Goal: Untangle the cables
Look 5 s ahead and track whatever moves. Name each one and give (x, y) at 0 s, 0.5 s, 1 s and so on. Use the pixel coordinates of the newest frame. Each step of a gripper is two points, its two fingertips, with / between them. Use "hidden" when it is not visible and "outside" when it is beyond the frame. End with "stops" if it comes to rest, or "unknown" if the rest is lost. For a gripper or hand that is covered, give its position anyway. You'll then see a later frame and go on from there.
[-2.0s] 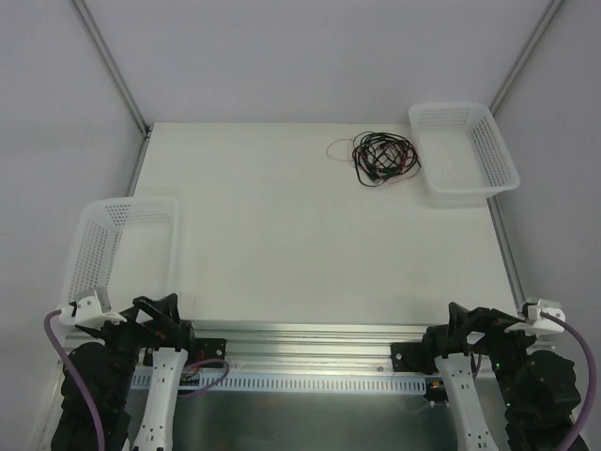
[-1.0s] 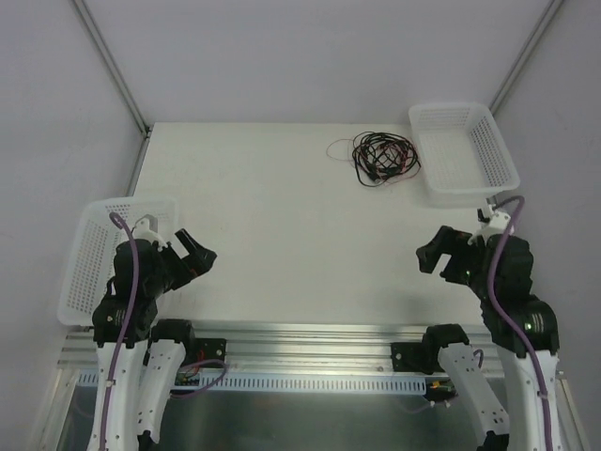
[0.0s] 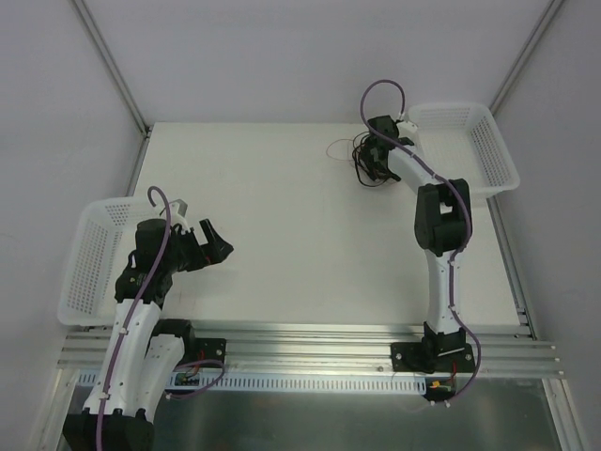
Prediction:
thick black cable coil: (386, 158) (368, 172) (322, 229) (307, 276) (307, 276) (312, 276) (325, 275) (375, 273) (395, 275) (401, 278) (401, 278)
thin black wire: (382, 155) (365, 169) (317, 225) (300, 274) (300, 274) (303, 274) (309, 269) (297, 246) (263, 232) (250, 228) (306, 268)
thin red wire: (392, 163) (375, 177) (331, 230) (315, 270) (315, 270) (320, 268) (333, 266) (382, 264) (402, 267) (408, 270) (408, 270)
thin red wire: (366, 155) (351, 170) (308, 231) (293, 287) (293, 287) (296, 286) (304, 283) (357, 265) (381, 267) (388, 270) (388, 270)
robot's left gripper: (203, 254)/(231, 246) (204, 253)/(232, 246) (212, 254)/(238, 248) (248, 279)/(274, 279) (265, 282)/(276, 280) (276, 285)/(277, 284) (265, 272)/(266, 272) (221, 228)/(222, 228) (163, 212)/(165, 211) (143, 188)/(145, 188) (239, 252)/(260, 258)
robot's right gripper: (372, 160)/(395, 174) (379, 181)/(379, 182) (344, 258)/(344, 258) (346, 272)/(369, 265) (324, 293)/(345, 283) (289, 292)/(309, 285) (310, 277)/(310, 277) (371, 265)/(371, 265) (395, 265)/(395, 265) (396, 269)/(401, 270) (376, 267)/(403, 267)

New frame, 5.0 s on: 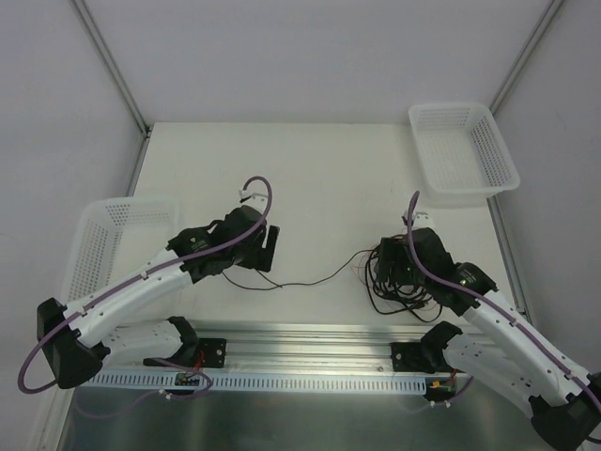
thin black wire: (311, 272) (311, 272) (311, 272) (283, 257) (263, 234) (241, 266) (227, 275) (224, 275) (227, 277) (232, 279) (240, 252)
thin red wire: (408, 270) (408, 270) (408, 270) (414, 273) (420, 273) (421, 273) (421, 273) (420, 273) (419, 272) stops
robot's left gripper: (245, 250)/(271, 258) (324, 249)/(344, 266) (347, 267)/(348, 267) (320, 247)/(321, 247) (254, 199)/(255, 199) (245, 260)/(246, 260) (227, 274)/(248, 265) (213, 285)/(243, 270) (217, 284)/(232, 277) (234, 281)/(235, 281) (273, 255)/(274, 255)
robot's right gripper: (376, 268)/(404, 268) (384, 270)/(417, 274) (375, 276)/(405, 283) (381, 281)/(383, 282) (394, 279)/(397, 281) (386, 279)/(395, 281) (382, 281)/(392, 282) (379, 281)/(388, 282) (378, 280)/(387, 281) (376, 280)/(387, 281) (365, 265)/(384, 265)

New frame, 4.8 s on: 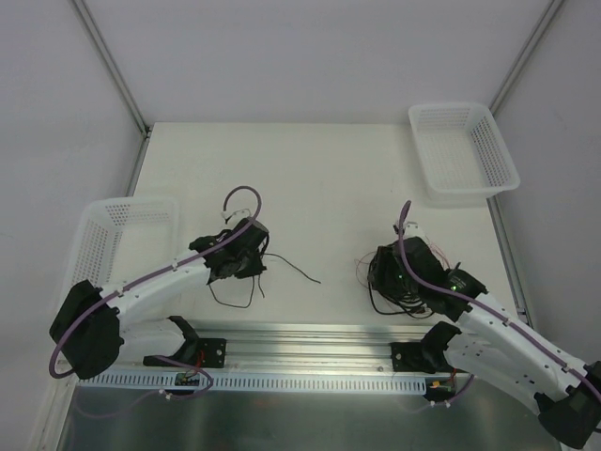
thick black cable coil: (405, 281) (401, 280) (398, 280) (398, 280) (398, 280) (398, 280) (398, 280) (398, 280) (376, 282) (336, 276) (328, 275)
thin black wire: (253, 273) (219, 219) (177, 189) (136, 235) (132, 254) stops
thin red wire: (416, 272) (412, 277) (409, 280) (409, 280) (409, 280) (409, 280) (409, 280) (409, 280) (389, 285) (351, 282) (344, 281)
thin red wire: (390, 270) (385, 270) (381, 270) (381, 270) (381, 270) (381, 270) (381, 270) (381, 270) (361, 272) (331, 269) (325, 269)
robot's left gripper: (259, 269)/(260, 269) (273, 218)/(274, 218) (173, 178)/(174, 178) (117, 232)/(118, 232) (104, 267)/(129, 240) (112, 251)/(142, 224) (191, 232)/(222, 222) (247, 266)/(279, 267) (249, 277)/(278, 272) (258, 286)/(288, 282) (280, 271)/(309, 271)
robot's right gripper: (369, 277)/(386, 277) (367, 267)/(386, 266) (371, 272)/(390, 270) (370, 275)/(389, 274) (367, 279)/(387, 277) (375, 275)/(396, 273) (391, 267)/(413, 268) (396, 272)/(415, 277) (350, 277)/(363, 277) (310, 265)/(327, 260) (353, 272)/(371, 267)

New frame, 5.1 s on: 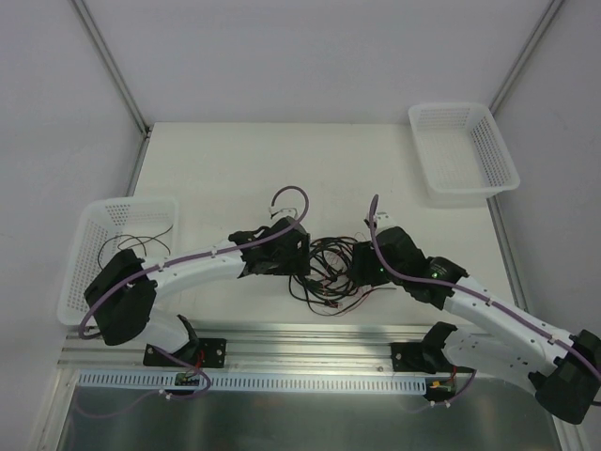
thick black cable coil: (328, 275) (328, 275) (320, 267) (297, 256) (274, 250) (268, 250) (268, 250) (276, 250) (290, 251) stops
thin red wire: (344, 281) (343, 281) (343, 270) (372, 256) (443, 243) (479, 204) (472, 180) (421, 213) (380, 263) (378, 271) (384, 275)
thin red wire: (325, 269) (325, 269) (325, 263) (311, 255) (293, 252) (287, 251) (286, 250) (290, 250) (295, 251) (292, 249) (290, 249)
robot's left gripper: (284, 269)/(309, 269) (296, 272)/(300, 272) (295, 271)/(296, 271) (263, 261)/(265, 261) (236, 262)/(238, 261) (234, 265)/(236, 265) (234, 267)/(236, 266) (255, 251)/(286, 256) (293, 247)/(319, 265) (307, 264)/(333, 278) (325, 286)/(340, 287)
robot's right gripper: (348, 273)/(365, 270) (323, 268)/(337, 268) (333, 262)/(333, 262) (422, 207)/(422, 207) (506, 189)/(506, 189) (550, 130)/(550, 130) (584, 53)/(584, 53) (400, 154)/(400, 154) (416, 215)/(416, 215) (420, 226)/(420, 226) (421, 227)/(421, 227)

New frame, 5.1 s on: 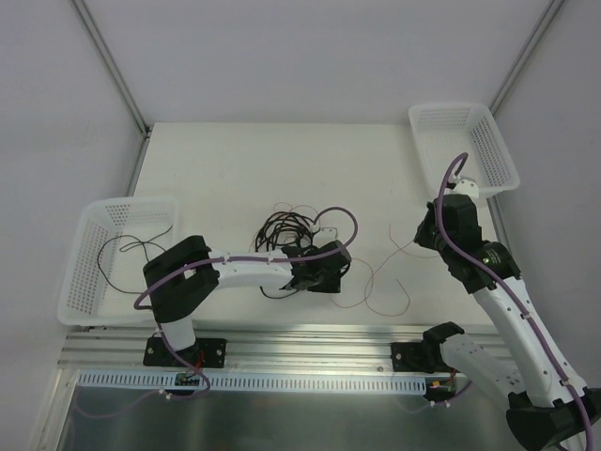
thin red wire: (385, 275) (398, 267) (413, 253) (450, 171) (465, 149) (446, 168) (438, 177) (438, 177) (438, 177) (436, 176) (449, 161)
robot's left gripper: (327, 286)/(338, 287) (297, 258)/(298, 259) (263, 260)/(267, 260) (244, 254)/(278, 259) (231, 234)/(264, 242) (219, 233)/(252, 239) (215, 235)/(249, 240) stops
robot's right gripper: (421, 227)/(421, 227) (433, 230)/(433, 230) (445, 192)/(445, 192) (480, 110)/(480, 110) (496, 77)/(496, 77) (444, 140)/(466, 144) (386, 172)/(403, 174) (391, 177)/(407, 181) (391, 184)/(402, 188) (394, 187)/(394, 187) (434, 126)/(434, 126)

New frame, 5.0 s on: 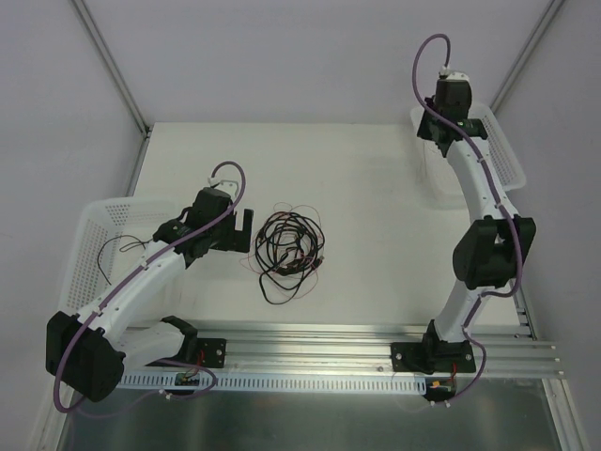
thick black cable coil: (290, 251) (290, 251) (290, 251) (290, 251) (290, 251) (290, 251) (290, 251) (294, 247) (309, 245) (326, 252) (339, 257)
thin red wire: (287, 253) (287, 253) (287, 253) (287, 253) (287, 253) (287, 253) (287, 253) (292, 255) (307, 257) (326, 259) (339, 260)
robot's left gripper: (214, 236)/(247, 241) (214, 236)/(247, 241) (214, 237)/(248, 242) (214, 237)/(248, 242) (214, 237)/(248, 242) (217, 238)/(251, 243) (222, 239)/(254, 245) (222, 239)/(255, 245) (222, 239)/(255, 245) (229, 238)/(260, 245) (273, 247)/(298, 264)
robot's right gripper: (428, 131)/(428, 131) (478, 117)/(478, 117) (447, 151)/(447, 151) (422, 155)/(422, 155) (447, 156)/(458, 160) (404, 152)/(432, 159) (323, 229)/(345, 223) (315, 234)/(315, 234) (350, 175)/(350, 175) (361, 232)/(361, 232) (351, 250)/(367, 245)

